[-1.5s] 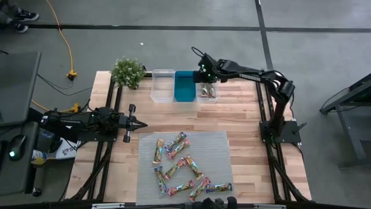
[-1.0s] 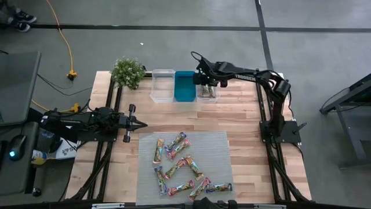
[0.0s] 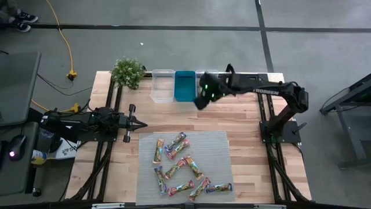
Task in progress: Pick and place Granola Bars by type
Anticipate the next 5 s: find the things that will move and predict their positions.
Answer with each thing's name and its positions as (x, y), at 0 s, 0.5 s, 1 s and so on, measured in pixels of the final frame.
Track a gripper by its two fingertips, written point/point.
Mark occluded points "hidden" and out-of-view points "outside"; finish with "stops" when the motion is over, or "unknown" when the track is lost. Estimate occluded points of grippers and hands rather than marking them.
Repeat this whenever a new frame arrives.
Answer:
right gripper: (197, 98)/(203, 103) (193, 119)/(200, 125) (190, 140)/(197, 147) (187, 161)/(193, 169) (188, 162)/(194, 171) (188, 163)/(193, 172) (190, 163)/(195, 171) (189, 162)/(194, 170) (184, 159)/(191, 167) (189, 162)/(196, 168) (192, 165)/(200, 169)

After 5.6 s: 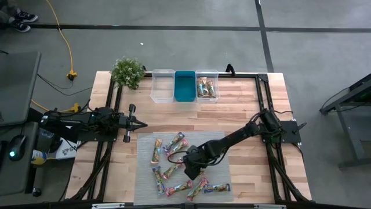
orange granola bar: (197, 167) (195, 167) (194, 167) (192, 159) (189, 149) (187, 138) (199, 102) (206, 79) (211, 70) (211, 75) (209, 84)
right gripper: (192, 165)/(199, 168) (192, 165)/(198, 168) (191, 165)/(196, 167) (190, 158)/(194, 160) (188, 149)/(192, 152) (187, 138)/(190, 141) (198, 103)/(202, 105) (204, 81)/(209, 82) (209, 72)/(214, 72) (208, 76)/(213, 76) (206, 84)/(211, 84)

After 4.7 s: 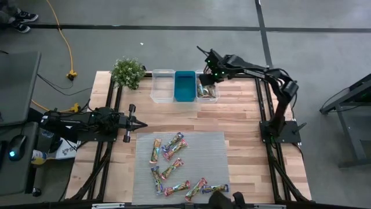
orange granola bar: (209, 80) (209, 86) stops
right gripper: (206, 81)/(212, 81) (206, 85)/(211, 85) (204, 84)/(213, 85) (200, 83)/(209, 85) (188, 97)/(194, 102) (183, 116)/(182, 123) (175, 125)/(174, 131) (165, 131)/(165, 138) (174, 147)/(176, 155) (196, 168)/(200, 177) (211, 183)/(214, 193)

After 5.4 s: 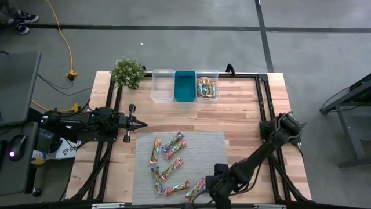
blue granola bar: hidden hidden hidden hidden hidden hidden (198, 182) (194, 155) (189, 121) (184, 87) (184, 85)
right gripper: (212, 183)/(214, 194) (213, 184)/(214, 194) (213, 185)/(213, 194) (212, 185)/(212, 194) (211, 187)/(211, 192) (212, 187)/(212, 192) (202, 181)/(203, 186) (194, 154)/(196, 156) (188, 121)/(191, 122) (182, 89)/(186, 88) (182, 85)/(187, 83)

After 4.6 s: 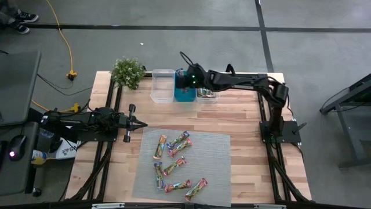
blue granola bar: (183, 81) (185, 86) hidden hidden hidden (185, 89) stops
right gripper: (181, 82)/(185, 81) (183, 86)/(187, 84) (180, 87)/(185, 88) (178, 89)/(183, 92) (176, 90)/(180, 96) (174, 119)/(179, 125) (175, 130)/(181, 136) (176, 134)/(181, 140) (176, 136)/(181, 143) stops

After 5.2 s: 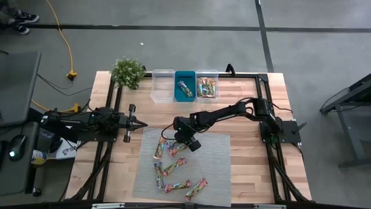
blue granola bar: (178, 140) (177, 136) (166, 121) (173, 100) (185, 77) (183, 85) (183, 88) hidden hidden (183, 89) (183, 89)
right gripper: (177, 138)/(180, 142) (177, 134)/(179, 138) (166, 120)/(166, 124) (172, 100)/(174, 102) (182, 80)/(187, 78) (181, 85)/(186, 84) (179, 87)/(185, 88) (167, 100)/(170, 104) (159, 117)/(159, 123) (159, 130)/(160, 138) (162, 137)/(162, 145)

